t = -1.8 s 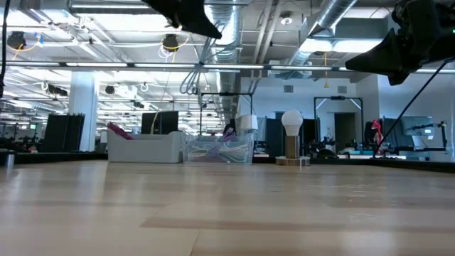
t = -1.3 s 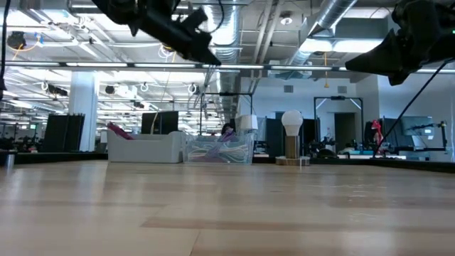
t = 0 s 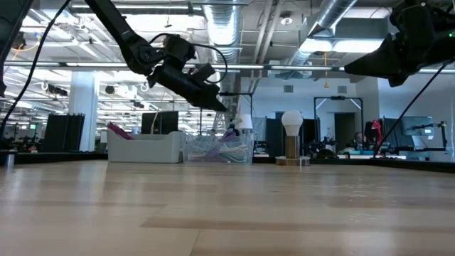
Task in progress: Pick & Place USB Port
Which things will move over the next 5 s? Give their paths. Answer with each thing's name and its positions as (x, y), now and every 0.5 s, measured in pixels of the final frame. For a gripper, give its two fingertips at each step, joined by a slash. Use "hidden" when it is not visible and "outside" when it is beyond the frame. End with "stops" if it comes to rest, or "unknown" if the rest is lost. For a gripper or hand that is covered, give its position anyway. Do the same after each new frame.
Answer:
coiled grey USB cable: (217, 131) (215, 140) (214, 145) stops
robot's left gripper: (224, 109)/(225, 109) (224, 100)/(228, 100) (210, 50)/(210, 47) (166, 20)/(166, 19) (126, 10)/(125, 10) (106, 6)/(105, 5) (114, 14)/(114, 14) (146, 41)/(146, 41) (168, 55)/(168, 55) (168, 59)/(168, 59) (150, 47)/(149, 47)
robot's right gripper: (345, 68)/(345, 68) (345, 68)/(345, 68) (342, 34)/(342, 35) (367, 6)/(367, 6) (390, 13)/(390, 13) outside (387, 12)/(387, 12) outside outside outside (375, 4)/(375, 4)

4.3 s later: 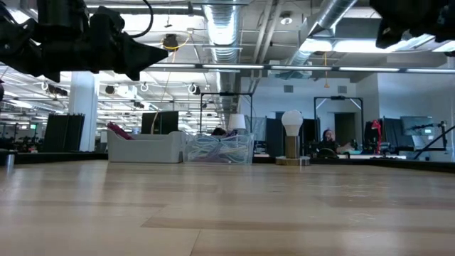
robot's left gripper: (168, 53)/(168, 53) (162, 67)/(162, 66) (138, 39)/(138, 39) (126, 31)/(126, 31) (122, 19)/(122, 19) (120, 4)/(120, 4) outside (119, 20)/(119, 20) (122, 45)/(122, 45) (123, 56)/(123, 56) (122, 63)/(122, 63)
robot's right gripper: outside (369, 10)/(369, 10) (377, 2)/(377, 2) (376, 3)/(376, 3) (376, 2)/(376, 2) outside outside (373, 10)/(373, 10) (375, 11)/(375, 11) (364, 40)/(364, 40) (361, 57)/(361, 57)

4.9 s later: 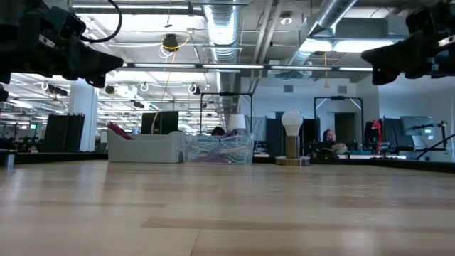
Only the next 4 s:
robot's left gripper: (122, 63)/(122, 63) (122, 63)/(122, 63) (122, 62)/(122, 62) (103, 46)/(103, 46) stops
robot's right gripper: (361, 56)/(361, 56) (361, 60)/(361, 60) (357, 71)/(357, 71) stops

